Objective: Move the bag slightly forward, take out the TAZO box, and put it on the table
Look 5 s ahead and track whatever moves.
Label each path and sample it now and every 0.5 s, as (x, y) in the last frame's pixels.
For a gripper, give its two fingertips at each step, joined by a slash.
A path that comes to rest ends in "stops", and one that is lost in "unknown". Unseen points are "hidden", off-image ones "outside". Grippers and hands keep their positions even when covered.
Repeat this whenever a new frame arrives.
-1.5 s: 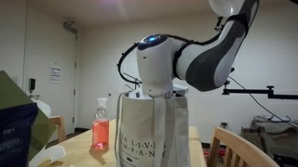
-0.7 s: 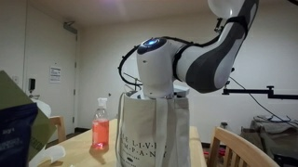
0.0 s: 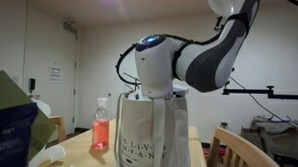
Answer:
canvas tote bag: (153, 134) (153, 134) (152, 134) (152, 135) (151, 135) (150, 135) (150, 135) (150, 135) (149, 135) stops
gripper: (153, 130)/(174, 139) (151, 128)/(172, 138) (151, 126)/(172, 135) (151, 126)/(172, 135) (150, 126)/(171, 135) (146, 124)/(167, 134) (146, 124)/(167, 133) (146, 125)/(166, 134) (146, 129)/(166, 138) (145, 131)/(166, 139) (150, 133)/(161, 137)

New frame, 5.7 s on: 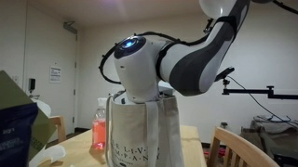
TAZO tea box: hidden hidden (137, 114) (146, 94) (159, 79) (177, 74) (191, 77) (187, 107) hidden hidden hidden
gripper: (154, 133)/(155, 133) (148, 122)/(149, 122) (148, 97)/(148, 98) (157, 77)/(158, 78) (169, 59)/(170, 59) (189, 50)/(189, 50) (201, 59)/(202, 59) (196, 91)/(196, 92) (187, 123)/(188, 124) (181, 131)/(181, 131) (177, 127)/(184, 136)

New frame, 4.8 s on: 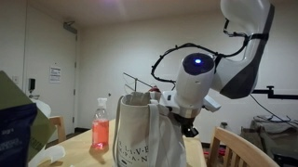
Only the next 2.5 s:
gripper: (178, 129)/(182, 134) (176, 120)/(188, 134) (184, 99)/(200, 113) (189, 70)/(205, 86) (177, 53)/(187, 72) (164, 51)/(170, 73)

